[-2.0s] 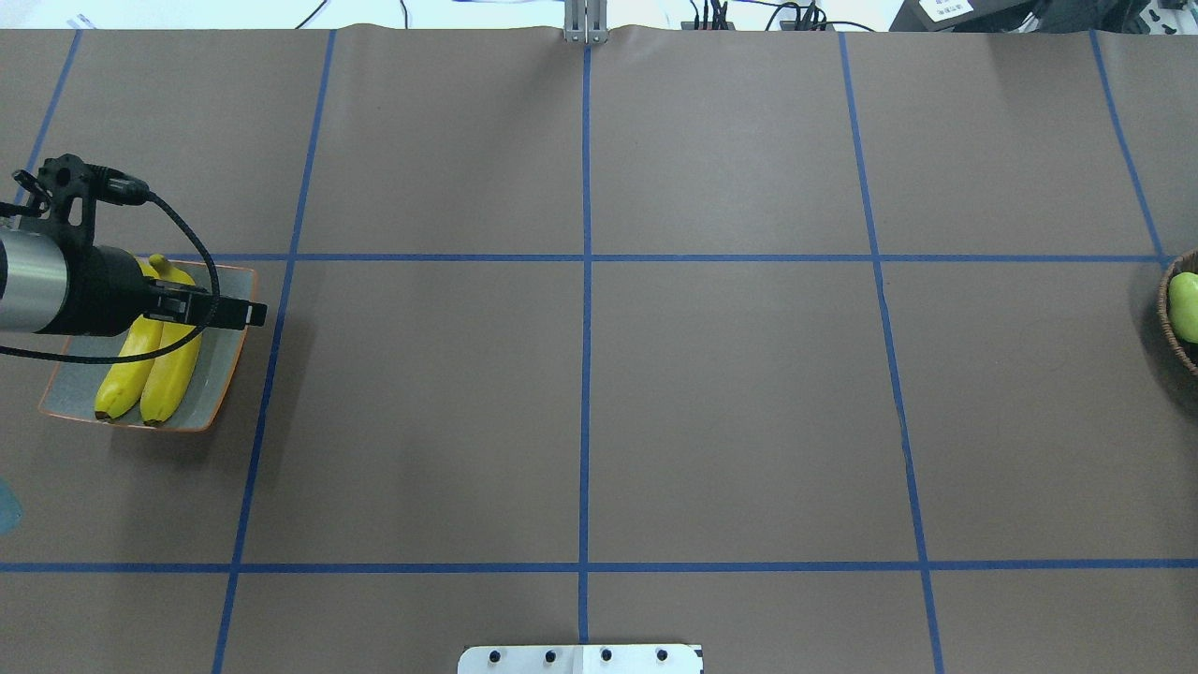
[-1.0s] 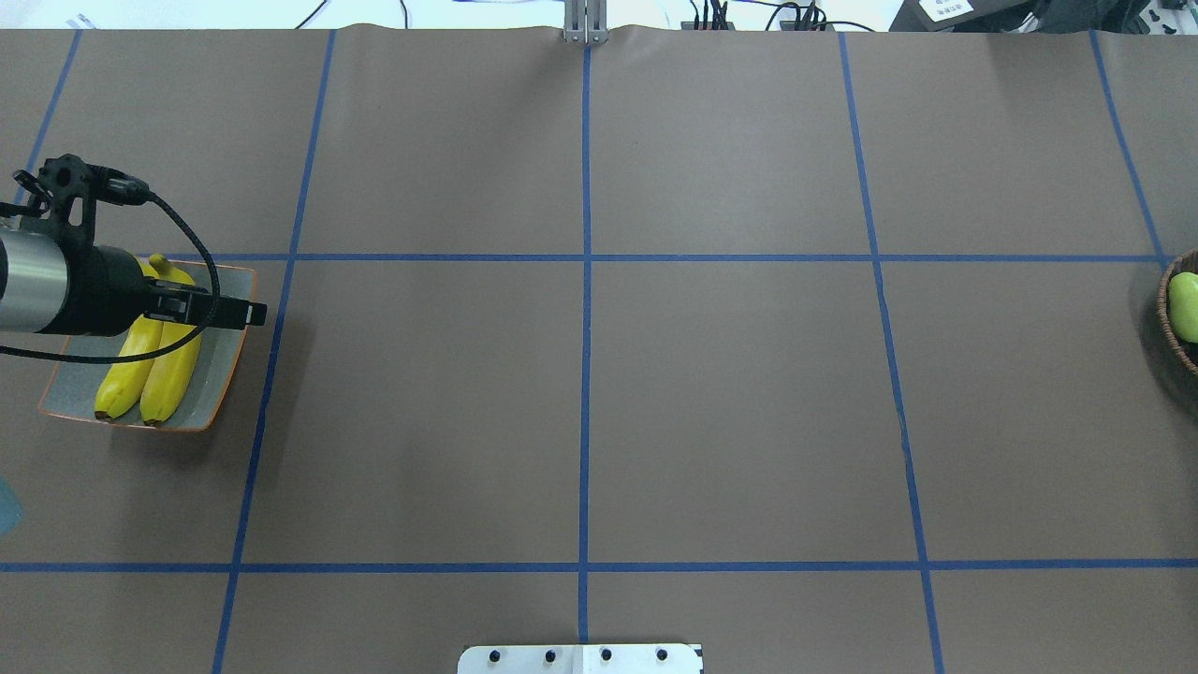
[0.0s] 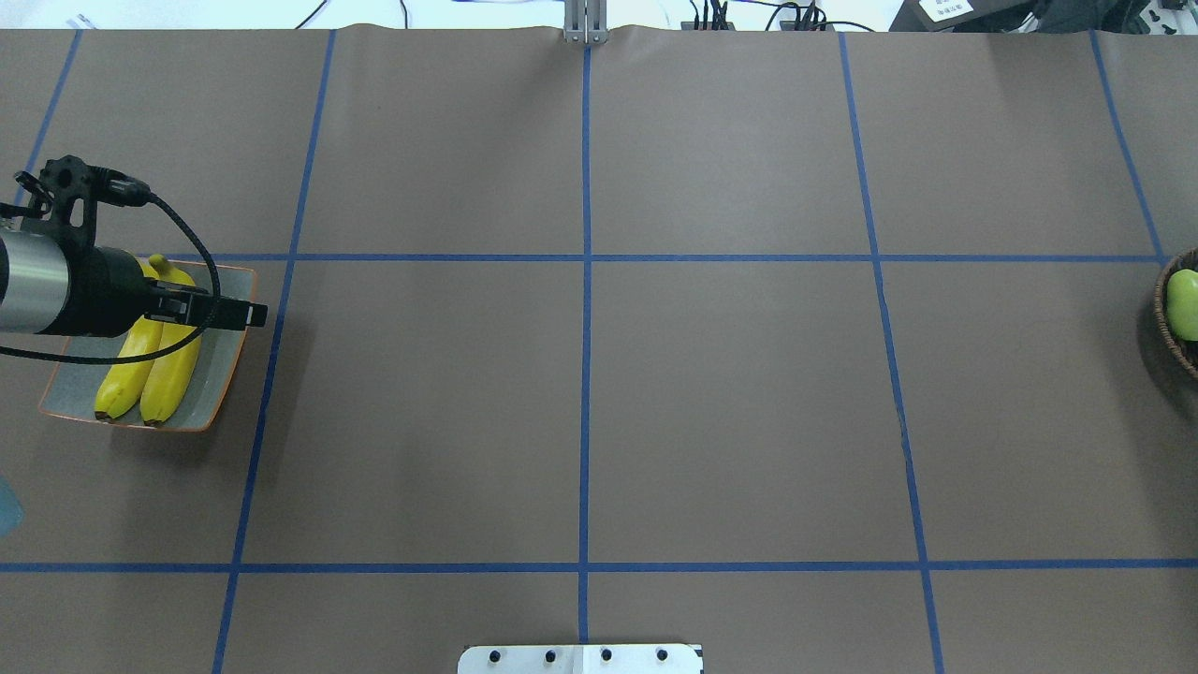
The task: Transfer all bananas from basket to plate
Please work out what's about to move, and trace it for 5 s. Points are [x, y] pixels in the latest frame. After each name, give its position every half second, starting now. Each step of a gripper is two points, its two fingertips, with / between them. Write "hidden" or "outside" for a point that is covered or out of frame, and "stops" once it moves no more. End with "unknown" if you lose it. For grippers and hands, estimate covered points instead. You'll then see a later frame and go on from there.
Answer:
yellow banana: hidden hidden [1149, 126] [1030, 150] [795, 164] [655, 184] [597, 193] [573, 202] [557, 218] [550, 226] [547, 230]
robot's left gripper: [199, 299]/[263, 315] [199, 299]/[263, 314] [200, 300]/[264, 314] [229, 285]/[292, 297] [315, 240]/[378, 241] [423, 219]/[489, 207] [485, 238]/[554, 230] [511, 256]/[580, 251] [525, 265]/[590, 262] [555, 268]/[587, 268] [555, 269]/[585, 268]
robot's right gripper: outside outside [1187, 144]/outside [978, 126]/[1009, 122] [769, 129]/[800, 139] [634, 140]/[667, 159] [576, 152]/[611, 171] [547, 162]/[584, 181] [527, 184]/[565, 202] [521, 183]/[560, 202] [508, 155]/[589, 195]

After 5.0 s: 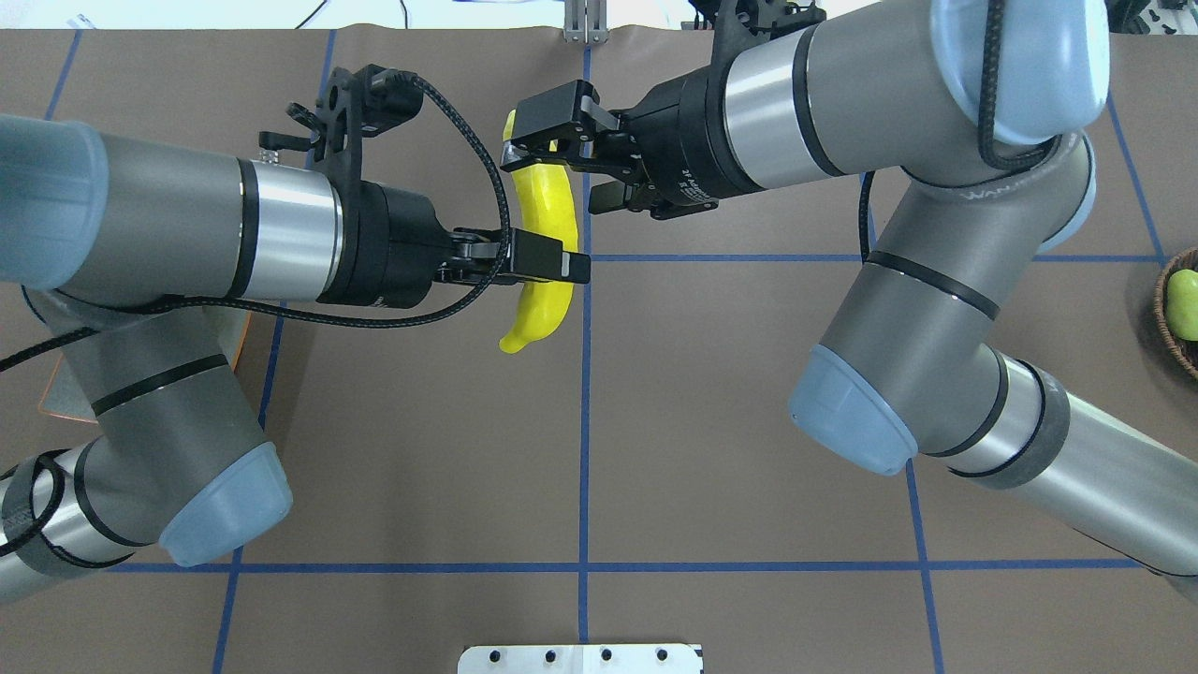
yellow banana: [547, 230] [498, 248] [360, 289] [273, 283] [208, 288] [193, 318] [193, 335] stops
robot's left gripper: [555, 270]/[584, 269] [497, 297]/[525, 296] [367, 319]/[393, 316] [280, 309]/[310, 308] [197, 312]/[232, 317] [180, 342]/[216, 351] [169, 343]/[239, 367] [188, 304]/[268, 332] [206, 289]/[286, 316] stops
robot's right gripper: [510, 151]/[592, 192] [600, 107]/[679, 149] [758, 109]/[832, 130] [900, 121]/[972, 123] [998, 132]/[1068, 125] [1028, 128]/[1097, 120] [1038, 123]/[1107, 116] [1128, 135]/[1196, 117] outside outside outside

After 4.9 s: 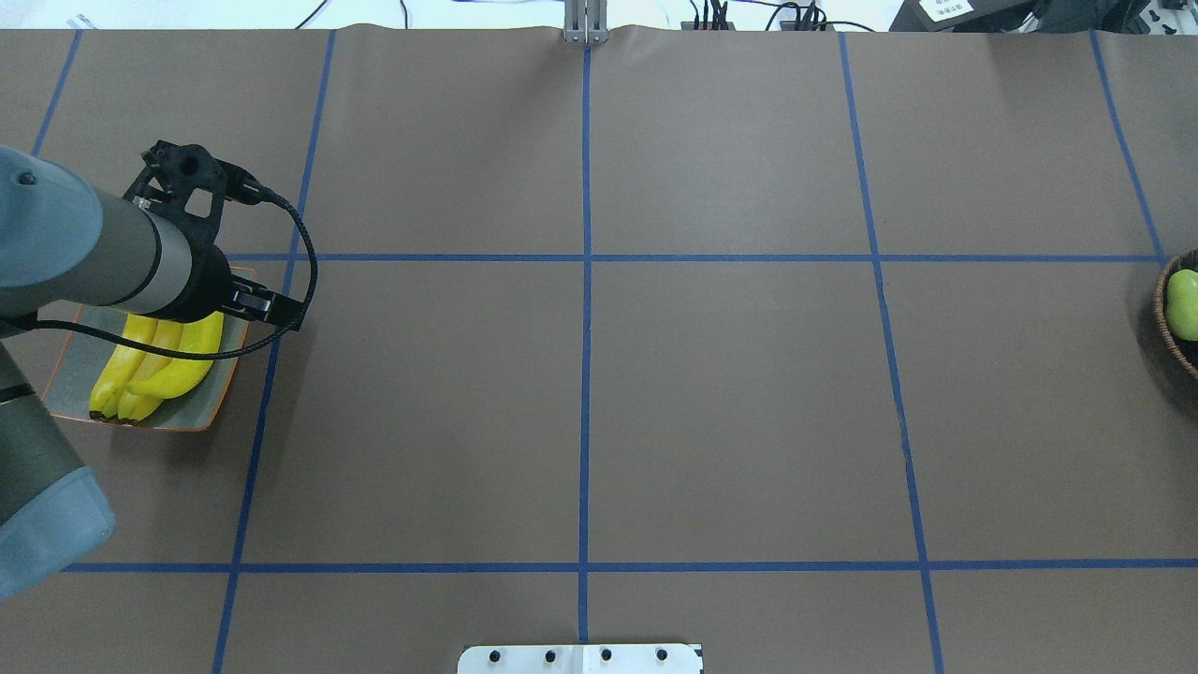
robot's left gripper: [211, 287]/[291, 314] [211, 288]/[291, 315] [213, 290]/[292, 317] [221, 287]/[300, 315] [227, 285]/[306, 313] [235, 282]/[313, 310] stops

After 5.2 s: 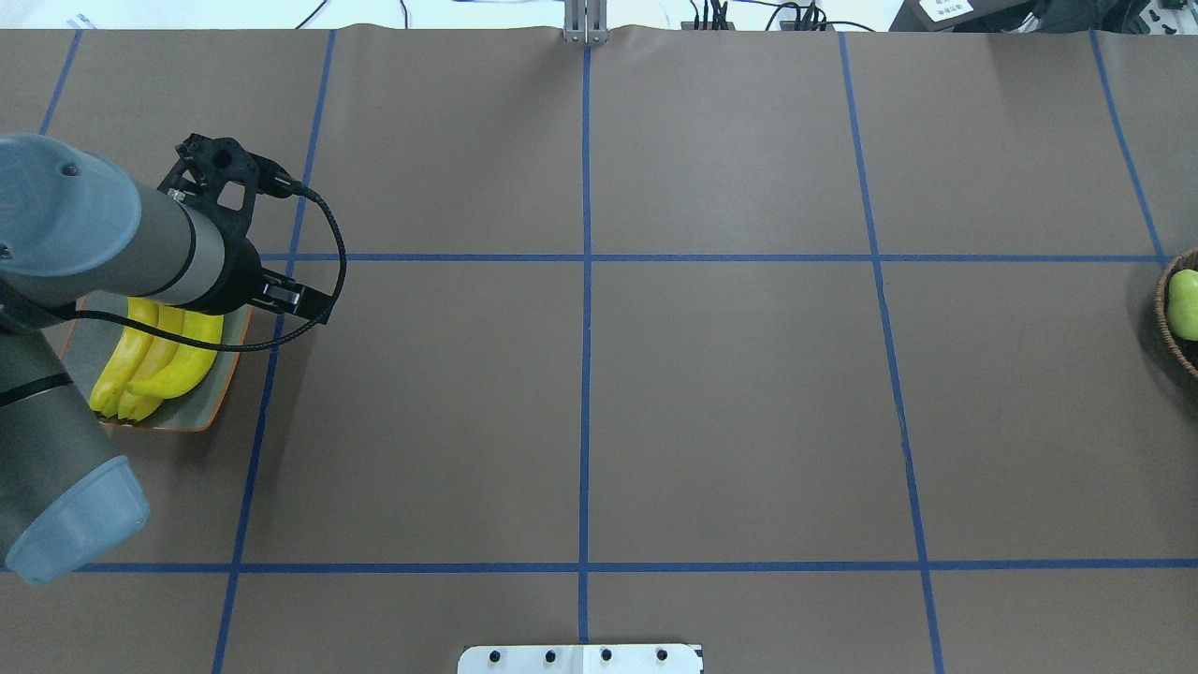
yellow banana with curved stem: hidden hidden hidden hidden hidden [1076, 39] [892, 70] [741, 136] [664, 188] [610, 236] [586, 261]
robot's left gripper: [240, 281]/[317, 308] [240, 281]/[317, 308] [240, 280]/[318, 308] [240, 280]/[318, 308] [249, 275]/[328, 300] [292, 255]/[375, 270] [359, 228]/[441, 225] [432, 213]/[512, 183] [483, 244]/[562, 209] [507, 262]/[586, 226] [516, 275]/[596, 240]
robot's right gripper: outside outside outside outside outside outside outside/[938, 11] [773, 52]/[793, 72] [689, 96]/[710, 115] [641, 136]/[664, 154] [612, 155]/[635, 173]

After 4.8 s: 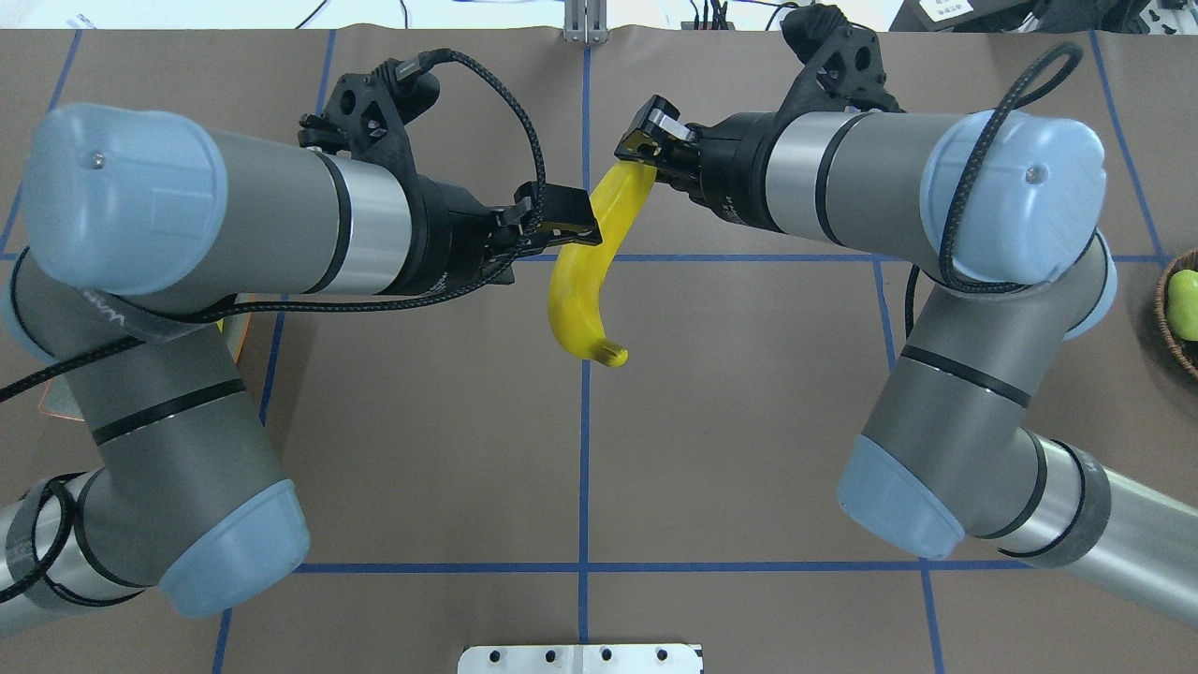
yellow banana with curved stem: [590, 257] [581, 265] [575, 274] [580, 276] [564, 281] [489, 299] [354, 299] [244, 276] [153, 247] [126, 249] [134, 286]
robot's left gripper: [512, 267]/[591, 232] [521, 283]/[600, 250] [550, 289]/[604, 268] [572, 293]/[610, 279] [563, 298]/[600, 285] [478, 315]/[511, 305] [332, 312]/[365, 319] [213, 275]/[242, 298] [131, 231]/[152, 263] [109, 231]/[124, 263] [129, 276]/[139, 306]
robot's right gripper: [621, 149]/[644, 167] [608, 156]/[631, 174] [604, 158]/[628, 176] [598, 151]/[635, 178] [597, 132]/[670, 181] [722, 115]/[791, 150] [873, 102]/[944, 118] [1063, 104]/[1136, 97] [1187, 131]/outside outside outside

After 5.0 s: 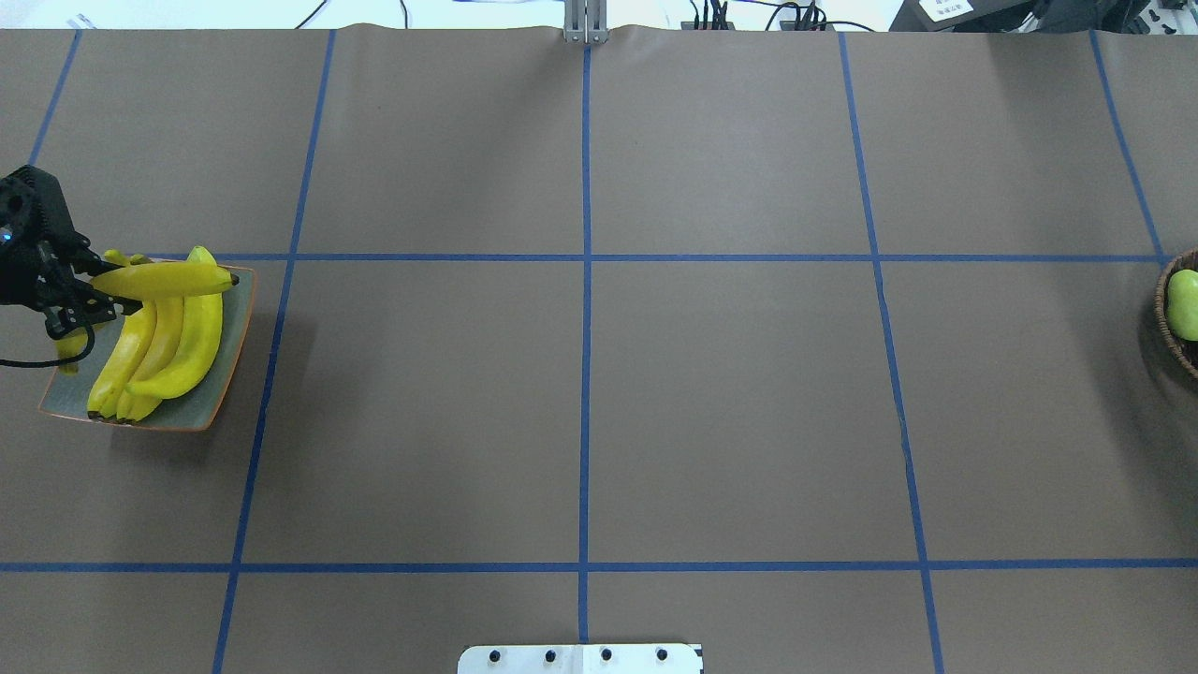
yellow banana with curved stem: [135, 288] [128, 297] [130, 325] [131, 337] stops
robot's left gripper: [127, 277]/[138, 307] [120, 285]/[130, 314] [109, 281]/[126, 324] [20, 210]/[64, 257] outside outside outside outside outside outside outside

